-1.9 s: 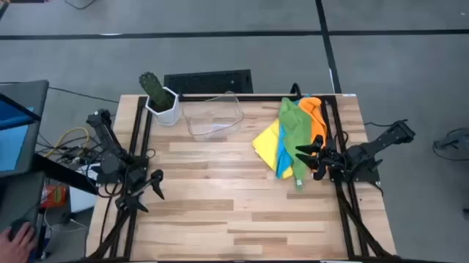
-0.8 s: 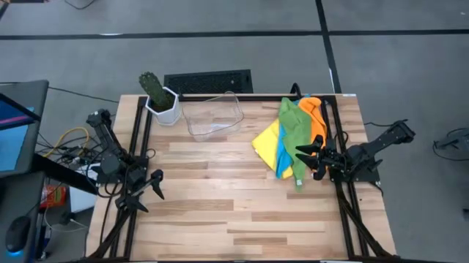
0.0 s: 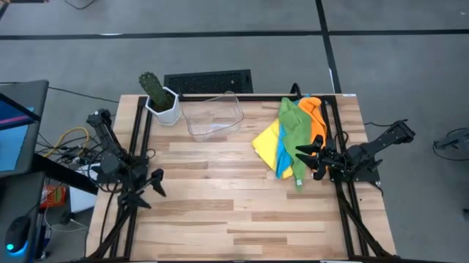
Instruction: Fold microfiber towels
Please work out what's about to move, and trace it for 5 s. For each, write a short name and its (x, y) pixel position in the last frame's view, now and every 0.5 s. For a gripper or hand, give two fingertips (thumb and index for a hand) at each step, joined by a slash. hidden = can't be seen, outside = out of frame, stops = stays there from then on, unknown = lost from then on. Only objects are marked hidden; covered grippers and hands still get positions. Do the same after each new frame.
robot's left gripper: (166, 196)/(153, 207) (174, 178)/(167, 184) (173, 155)/(170, 154) (169, 146)/(167, 143) (170, 146)/(168, 143) (170, 140)/(164, 135) (165, 128)/(158, 127) (173, 130)/(168, 133) (188, 135)/(185, 141) (196, 133)/(193, 139) (197, 132)/(194, 138)
robot's right gripper: (295, 155)/(295, 147) (295, 155)/(295, 147) (295, 154)/(295, 147) (296, 150)/(295, 148) (297, 144)/(296, 143) (303, 123)/(304, 120) (291, 111)/(299, 106) (295, 100)/(303, 95) (292, 111)/(299, 105) (291, 117)/(296, 110) (296, 115)/(297, 106)

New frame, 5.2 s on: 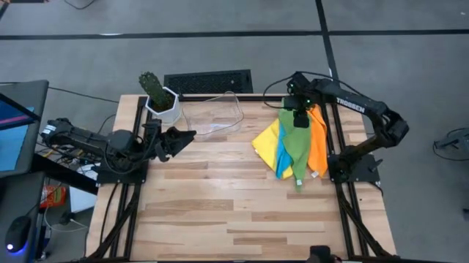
green microfiber towel: (295, 137) (295, 137) (295, 137) (295, 137) (295, 138) (289, 136) (275, 126) (262, 126) (258, 130) (254, 131) (254, 141)
operator's hand: outside (325, 261)/(326, 252) (314, 256)/(316, 245) (319, 259)/(320, 248) (322, 261)/(323, 251) outside outside outside outside outside outside
robot's left gripper: (197, 131)/(194, 136) (196, 131)/(194, 136) (197, 131)/(196, 135) (197, 132)/(196, 136) (197, 132)/(196, 136) (196, 130)/(197, 135) (210, 139)/(212, 145) (212, 139)/(214, 145) (215, 142)/(219, 148) (223, 142)/(230, 151) (231, 147)/(236, 155)
robot's right gripper: (294, 115)/(294, 108) (291, 117)/(290, 109) (286, 115)/(285, 107) (290, 118)/(289, 111) (292, 117)/(292, 116) (283, 107)/(283, 106) (270, 105)/(271, 105) (270, 99)/(270, 99) (263, 98)/(263, 98) (259, 100)/(260, 99) (257, 115)/(257, 114)

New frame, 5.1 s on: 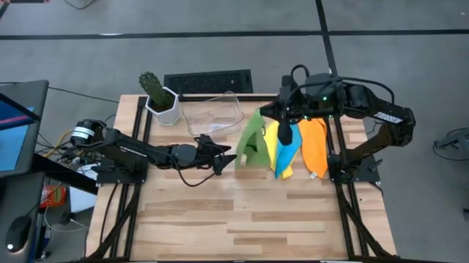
green microfiber towel: (254, 142) (250, 131) (250, 124) (247, 129) (248, 121) stops
robot's left gripper: (231, 148)/(237, 155) (230, 148)/(236, 157) (225, 139)/(233, 147) (226, 143)/(234, 152) (224, 139)/(232, 147) (224, 139)/(233, 148) (232, 141)/(239, 148) (230, 135)/(238, 142) (233, 136)/(239, 145) (227, 137)/(234, 146) (225, 142)/(231, 151)
robot's right gripper: (256, 112)/(256, 112) (253, 100)/(253, 99) (252, 99)/(252, 98) (251, 98)/(251, 97) stops

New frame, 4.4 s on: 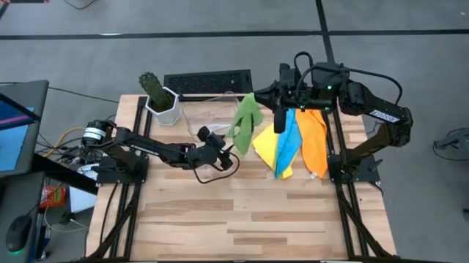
green microfiber towel: (245, 122) (246, 122) (246, 123) (246, 123) (245, 123) (248, 124) (240, 142) (236, 145) (227, 169) (220, 207) (210, 218)
robot's left gripper: (227, 136)/(234, 145) (224, 141)/(230, 150) (229, 140)/(235, 149) (227, 138)/(234, 147) (227, 135)/(233, 142) (231, 137)/(231, 137) (213, 137)/(213, 137) (188, 144)/(188, 144) (182, 170)/(182, 170) (172, 214)/(172, 214) (164, 204)/(164, 204)
robot's right gripper: (249, 97)/(249, 95) (249, 97)/(249, 95) (249, 97)/(249, 95) (249, 97)/(249, 95) (249, 97)/(249, 95) (249, 98)/(249, 97) (258, 106)/(258, 106) (269, 132)/(269, 132) (275, 154)/(275, 154) (270, 186)/(270, 186) (255, 192)/(255, 191)

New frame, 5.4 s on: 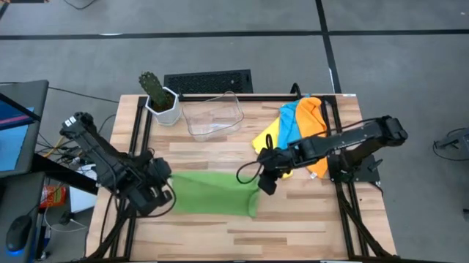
robot's left gripper: (172, 174)/(172, 174) (175, 167)/(175, 167) (177, 165)/(177, 165) (178, 164)/(178, 164) (178, 164)/(178, 164) (180, 164)/(180, 164) (180, 164)/(180, 164) (180, 164)/(180, 164) (177, 169)/(177, 169) (174, 169)/(174, 169) (172, 172)/(172, 172)
robot's right gripper: (260, 177)/(261, 176) (261, 164)/(261, 162) (257, 168)/(259, 163) (256, 176)/(255, 167) (258, 185)/(253, 177) (259, 183)/(254, 176) (256, 185)/(251, 179) (255, 186)/(252, 182) (251, 182)/(251, 182) (261, 180)/(261, 180) (258, 193)/(258, 193)

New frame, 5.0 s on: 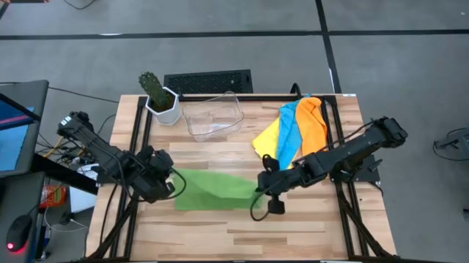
green microfiber towel: (216, 191) (215, 203) (215, 210) (214, 203) (213, 194) (210, 195) (207, 195) stops
robot's left gripper: (172, 172)/(172, 172) (162, 189)/(162, 189) (159, 190)/(159, 190) (167, 163)/(167, 163) (175, 163)/(175, 163) (173, 172)/(173, 172) (174, 176)/(174, 176) (176, 184)/(176, 184) (173, 186)/(173, 186) stops
robot's right gripper: (258, 193)/(258, 193) (271, 213)/(271, 213) (275, 217)/(275, 216) (266, 193)/(266, 193) (253, 194)/(253, 193) (240, 214)/(240, 213) (238, 223)/(238, 222) (242, 225)/(242, 225) stops

